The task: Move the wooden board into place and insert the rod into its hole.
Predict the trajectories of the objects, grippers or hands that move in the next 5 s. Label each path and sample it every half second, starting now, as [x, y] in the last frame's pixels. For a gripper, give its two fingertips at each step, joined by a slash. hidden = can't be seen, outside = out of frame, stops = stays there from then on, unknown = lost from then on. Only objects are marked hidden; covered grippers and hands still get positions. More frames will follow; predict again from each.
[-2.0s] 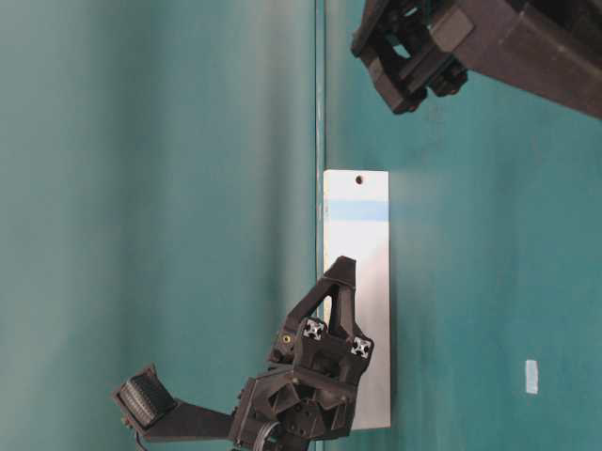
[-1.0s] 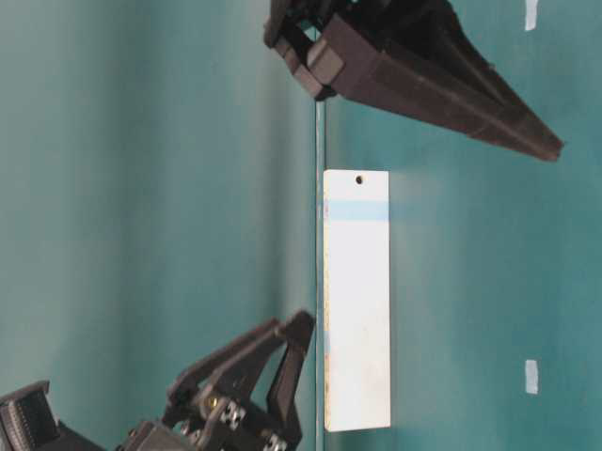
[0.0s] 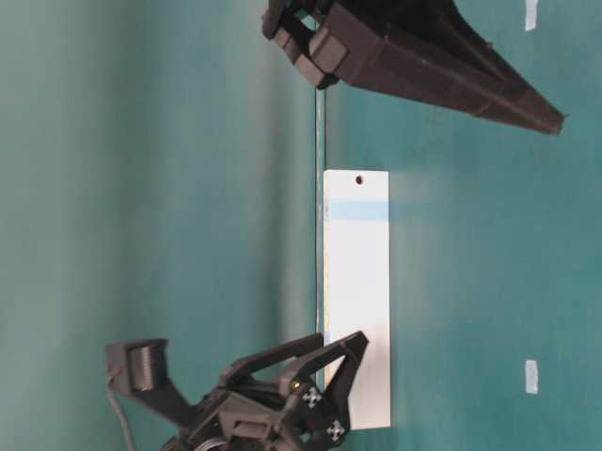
white wooden board with blue stripe: [357, 300] [357, 300] [357, 300] [344, 292] [323, 281] [342, 253] [404, 224] [457, 201] [473, 204] [480, 205] [481, 205]
left gripper: [364, 335]/[322, 337] [381, 333]/[345, 335] [388, 331]/[365, 331] [376, 321]/[361, 322] [355, 306]/[341, 308] [381, 280]/[366, 285] [451, 257]/[431, 264] [509, 239]/[485, 248] [522, 240]/[490, 249] [526, 237]/[473, 249] [470, 273]/[429, 273]
right gripper: [559, 128]/[563, 119] [560, 127]/[564, 119] [562, 125]/[566, 117] [563, 125]/[567, 116] [563, 126]/[567, 117] [563, 125]/[567, 116] [564, 125]/[568, 116] [565, 125]/[568, 116] [566, 125]/[569, 116] [566, 124]/[570, 116] [548, 155]/[552, 143]

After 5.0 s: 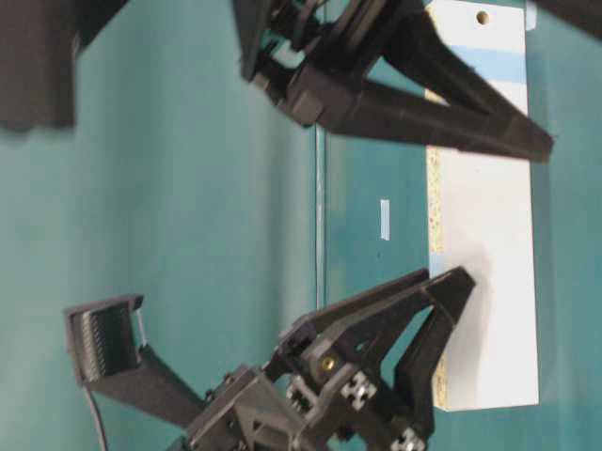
left gripper: [468, 273]/[428, 273] [478, 297]/[436, 294] [476, 320]/[439, 318] [480, 319]/[442, 318] [482, 319]/[444, 317] [491, 317]/[453, 313] stops

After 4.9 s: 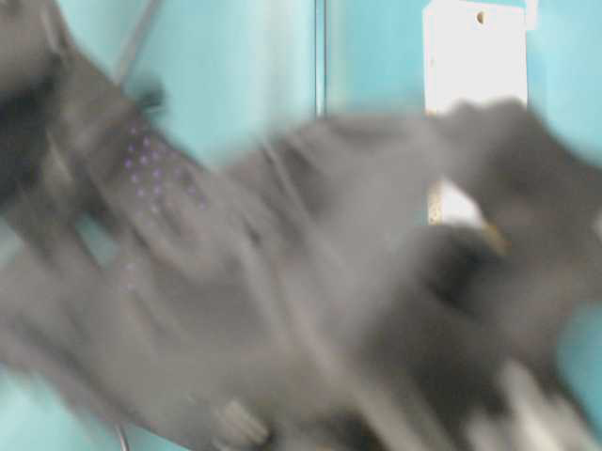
small wooden dowel rod: hidden [349, 342] [241, 300] [271, 207] [294, 119] [312, 67] [363, 61] [391, 72] [414, 77] [421, 74] [426, 69]
left gripper: [495, 317]/[457, 311] [495, 317]/[457, 311] [495, 317]/[457, 311] [503, 320]/[463, 315] [511, 322]/[468, 319] [514, 314]/[472, 317] [511, 316]/[487, 319] [511, 317]/[488, 319] [512, 318]/[488, 319] stops
right gripper: outside [323, 392]/[337, 377] [206, 334]/[224, 322] [240, 234]/[256, 224] [265, 140]/[281, 131] [286, 85]/[300, 77] [336, 81]/[352, 73] [364, 93]/[381, 84] [386, 99]/[404, 89] [393, 94]/[411, 85] [400, 77]/[421, 66]

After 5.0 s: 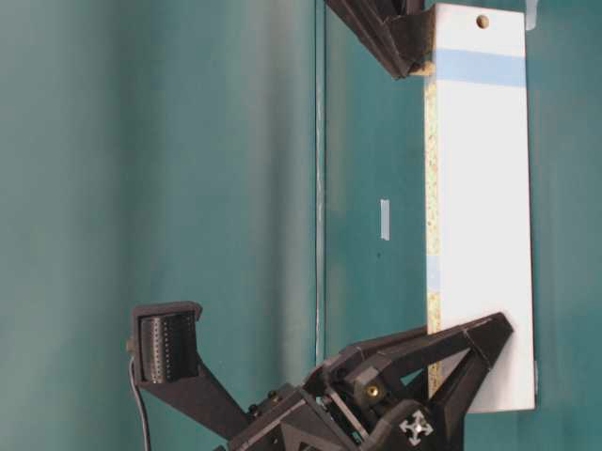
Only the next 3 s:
left gripper: [508, 320]/[484, 322] [509, 323]/[486, 324] [511, 325]/[487, 327] [512, 327]/[486, 328] [512, 328]/[480, 328] [503, 344]/[463, 339] [483, 380]/[433, 364]
right gripper: [400, 77]/[420, 66] [405, 80]/[425, 69] [411, 83]/[429, 72] [408, 83]/[431, 70] [395, 79]/[428, 61] [384, 70]/[424, 48] [379, 55]/[418, 31]

